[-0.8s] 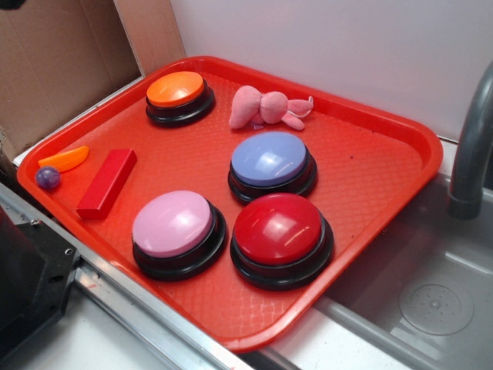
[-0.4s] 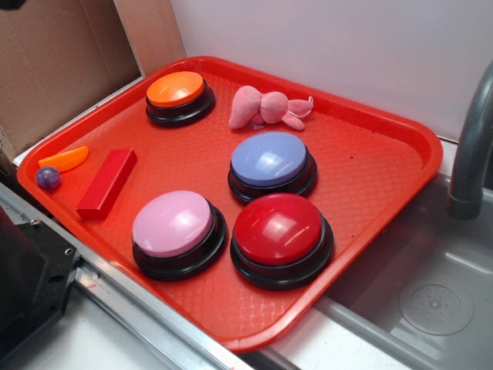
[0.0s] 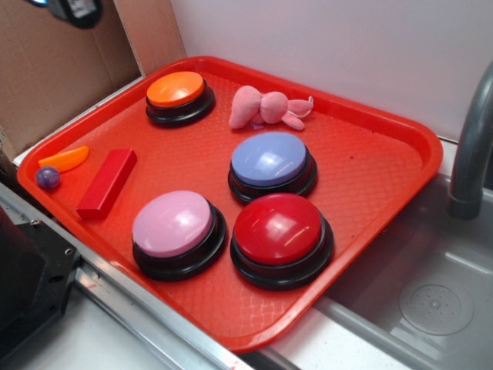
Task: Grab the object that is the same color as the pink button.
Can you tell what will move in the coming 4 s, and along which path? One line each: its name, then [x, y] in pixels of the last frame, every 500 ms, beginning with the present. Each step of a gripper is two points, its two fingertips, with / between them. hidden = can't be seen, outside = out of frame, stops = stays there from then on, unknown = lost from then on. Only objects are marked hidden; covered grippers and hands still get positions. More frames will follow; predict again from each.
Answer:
pink plush bunny: [267, 109] [267, 109] [267, 109] [267, 109] [268, 109] [265, 107] [253, 95] [199, 49] [154, 12]
robot's right gripper: [55, 9]/[92, 24] [170, 19]/[200, 49] [217, 56]/[243, 83] [245, 75]/[268, 100] [256, 89]/[275, 113] [254, 106]/[273, 128] [251, 106]/[265, 120] [212, 54]/[232, 63] [126, 34]/[150, 38]

